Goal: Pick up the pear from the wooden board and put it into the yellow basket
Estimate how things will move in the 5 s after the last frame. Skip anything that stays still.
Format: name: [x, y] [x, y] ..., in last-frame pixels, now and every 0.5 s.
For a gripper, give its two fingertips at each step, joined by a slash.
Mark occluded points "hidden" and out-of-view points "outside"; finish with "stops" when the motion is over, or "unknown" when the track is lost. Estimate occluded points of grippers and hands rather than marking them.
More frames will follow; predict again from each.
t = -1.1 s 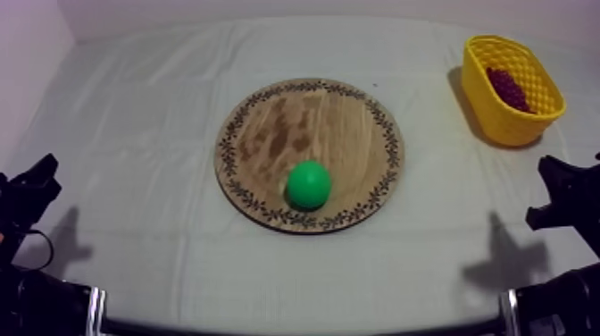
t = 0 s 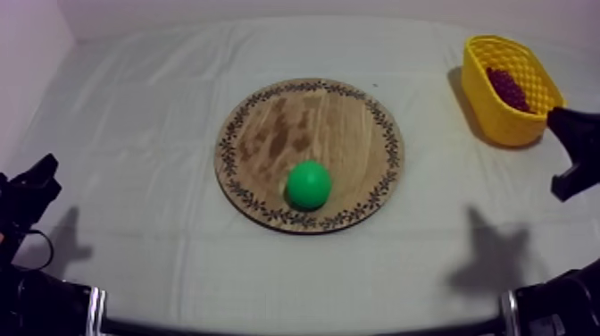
green pear: [308, 185] [308, 185] [308, 185] [308, 185] [308, 185] [308, 185] [308, 185] [308, 185] [308, 185] [310, 189] [318, 171]
robot's right gripper: [554, 120]/[555, 119] [521, 48]/[521, 47] [422, 24]/[423, 23] [340, 43]/[341, 43] [321, 100]/[321, 100] [311, 122]/[330, 114] [290, 143]/[363, 112] [290, 179]/[355, 146] [290, 190]/[347, 158] [293, 189]/[338, 165] [301, 164]/[340, 144]

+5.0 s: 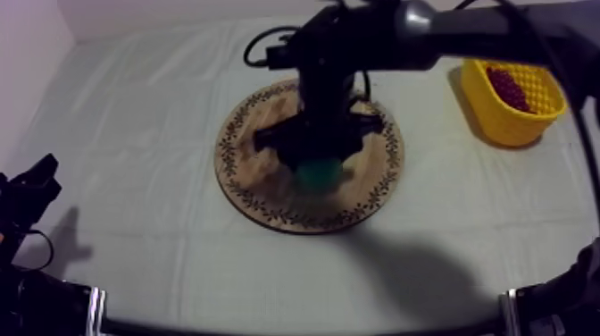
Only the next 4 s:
green pear: [318, 171] [404, 26] [510, 24] [530, 73] [517, 106] hidden hidden hidden hidden
robot's right gripper: [301, 164]/[340, 144] [381, 26]/[423, 16] [500, 11]/[534, 7] [513, 74]/[546, 68] [501, 73]/[548, 66] [525, 42]/[567, 39] [543, 101]/[575, 94] [544, 165]/[548, 163] [544, 164]/[546, 163]

